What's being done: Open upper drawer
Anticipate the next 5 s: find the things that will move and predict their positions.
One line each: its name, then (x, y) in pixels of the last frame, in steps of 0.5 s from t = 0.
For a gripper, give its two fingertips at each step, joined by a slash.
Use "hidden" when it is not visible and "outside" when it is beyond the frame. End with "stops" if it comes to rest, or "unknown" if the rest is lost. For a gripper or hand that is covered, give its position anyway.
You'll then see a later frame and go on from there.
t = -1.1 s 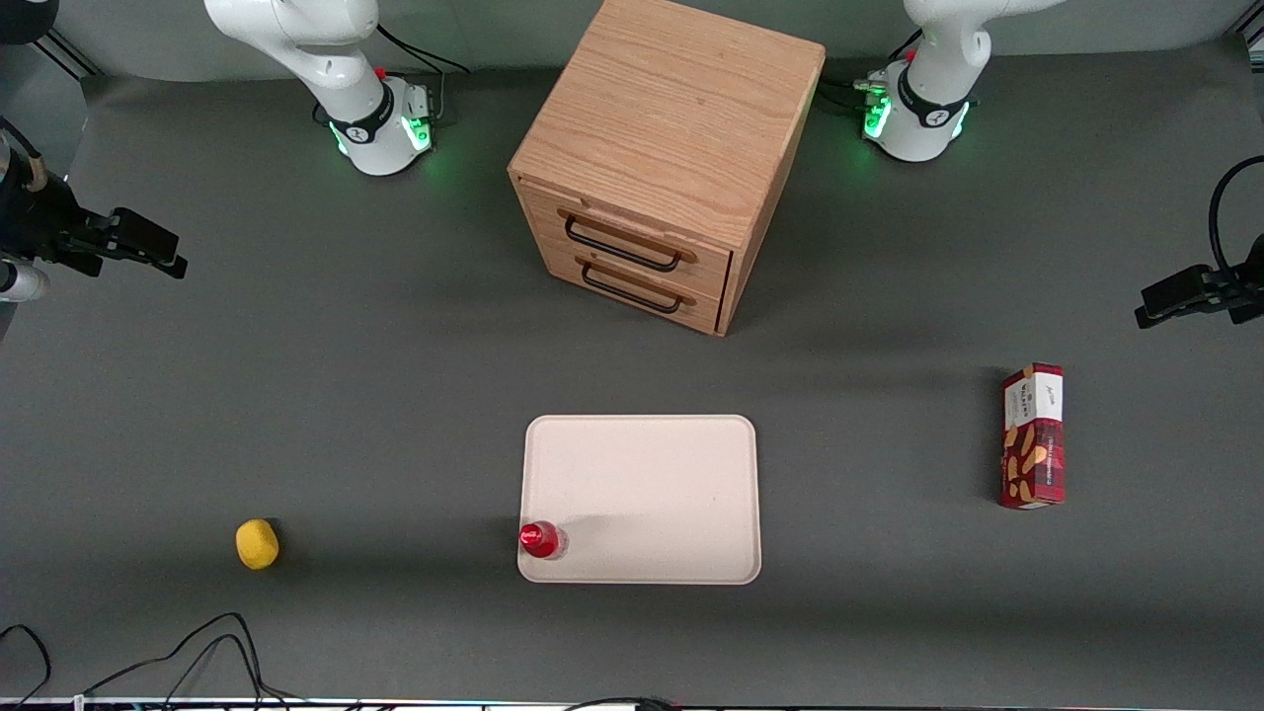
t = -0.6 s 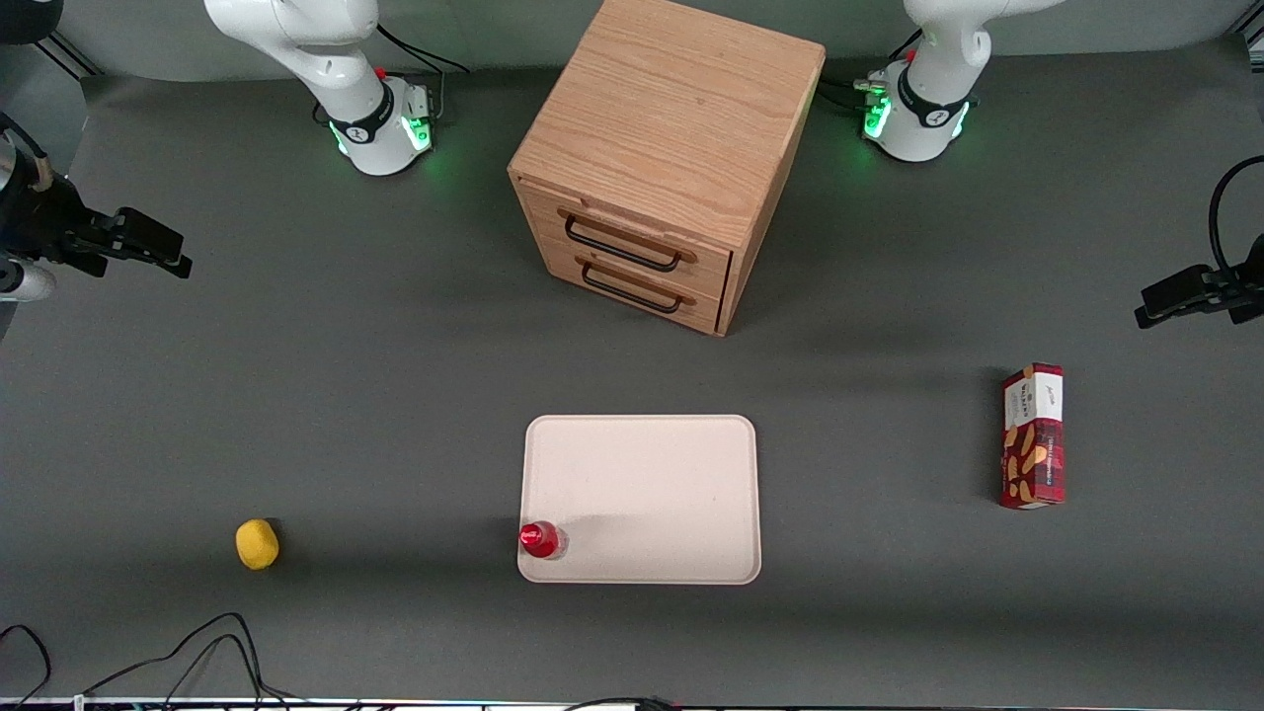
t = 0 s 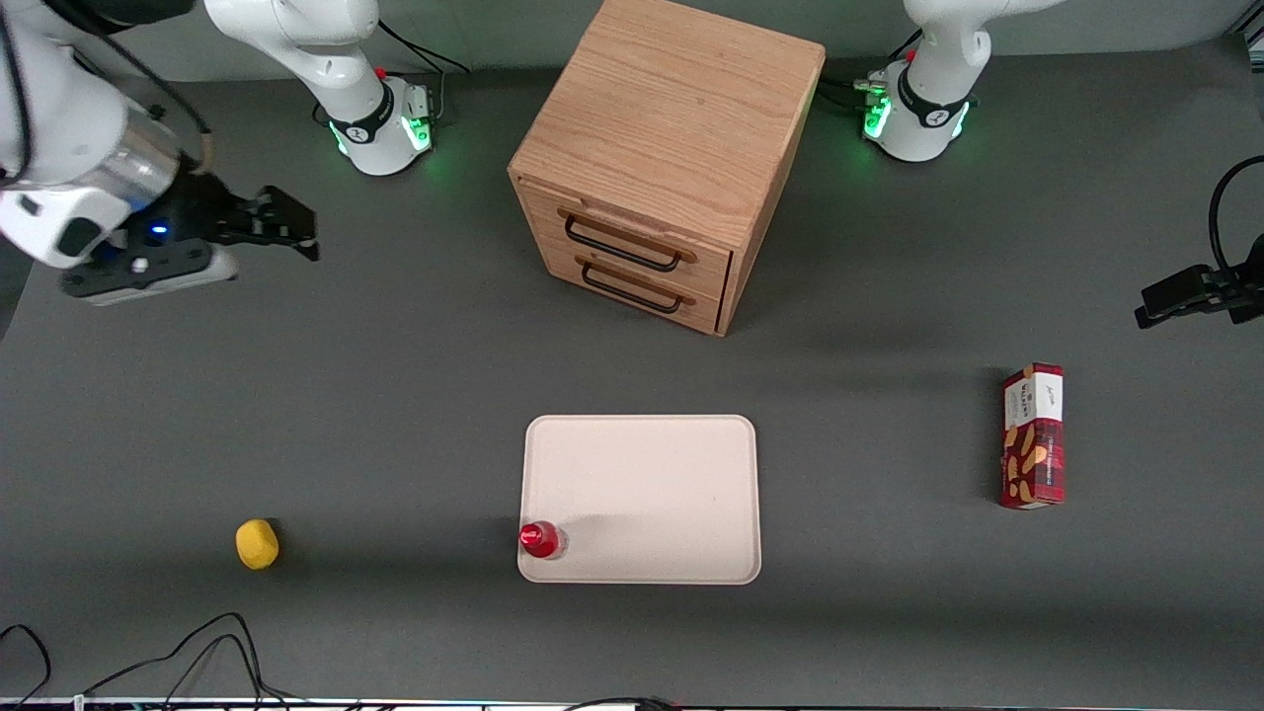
upper wooden drawer with black handle: (658, 156) (658, 156) (658, 156) (658, 156) (658, 156) (658, 156) (658, 156) (658, 156) (658, 156) (653, 167) (644, 186)
gripper: (238, 272)/(314, 254) (384, 257)/(451, 220) (501, 226)/(559, 175) (547, 243)/(588, 182) (570, 256)/(603, 193) (576, 286)/(602, 224) (594, 298)/(616, 239) (594, 301)/(614, 243) (599, 310)/(617, 252) (595, 325)/(613, 267) (580, 343)/(599, 285)

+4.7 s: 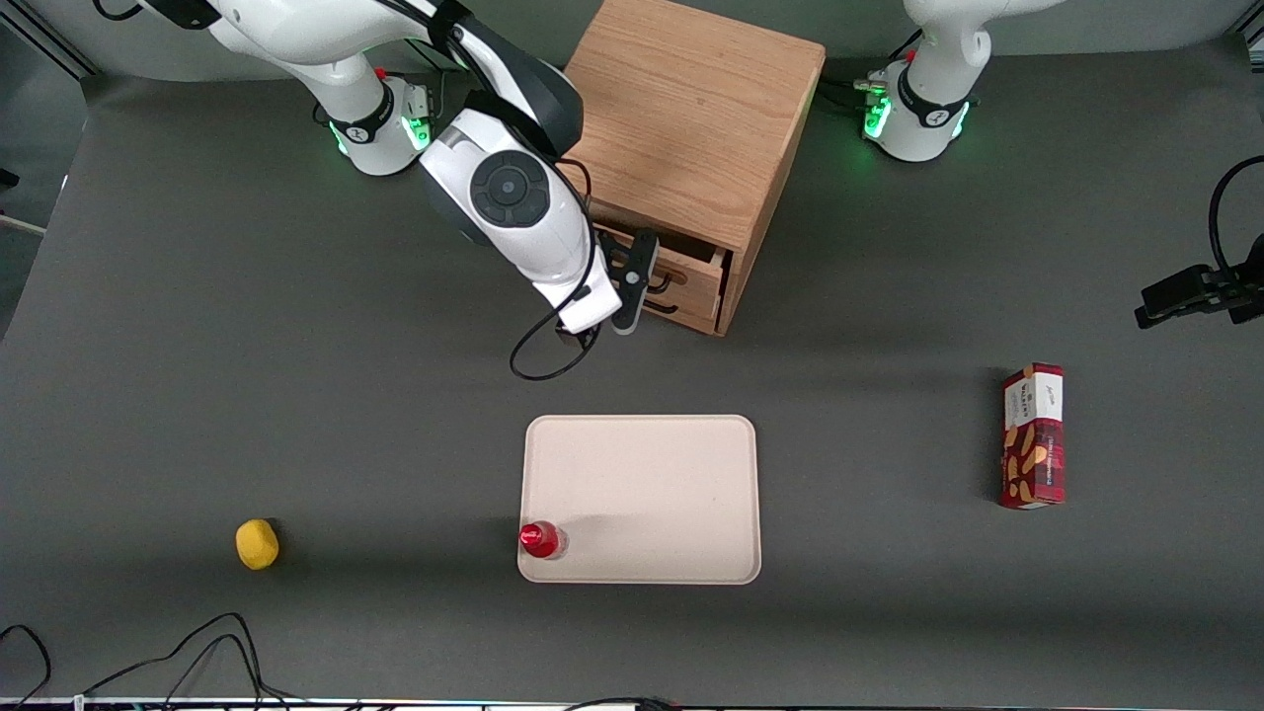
upper wooden drawer with black handle: (650, 174) (640, 194) (631, 214) (622, 233) (613, 254) (602, 278) (592, 301) (587, 312) stops
gripper: (589, 332)/(607, 275) (576, 348)/(596, 290) (564, 367)/(586, 309) (555, 389)/(578, 330) (540, 409)/(565, 350) (523, 433)/(548, 373) (507, 453)/(535, 393) (496, 466)/(526, 406) (496, 467)/(526, 406) (459, 467)/(502, 402) (333, 437)/(396, 381)

